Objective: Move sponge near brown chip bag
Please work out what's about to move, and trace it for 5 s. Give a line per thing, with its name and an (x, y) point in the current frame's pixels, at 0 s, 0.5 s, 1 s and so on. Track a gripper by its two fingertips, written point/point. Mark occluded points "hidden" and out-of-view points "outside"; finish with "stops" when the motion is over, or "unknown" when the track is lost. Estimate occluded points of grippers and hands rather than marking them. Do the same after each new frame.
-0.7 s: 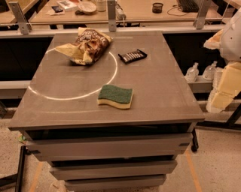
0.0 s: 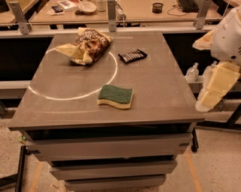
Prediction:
green and yellow sponge: (115, 97) (115, 97) (115, 97) (115, 97) (115, 97) (115, 97) (115, 97) (115, 97) (115, 96) (114, 88) (109, 70)
robot gripper: (200, 108)/(194, 45) (178, 108)/(176, 49) (155, 108)/(158, 52) (150, 109)/(154, 55) (138, 110)/(143, 61) (126, 110)/(130, 65) (115, 112)/(122, 69) (110, 115)/(121, 74) (110, 111)/(119, 78) (110, 99)/(116, 75) (105, 76)/(110, 60)

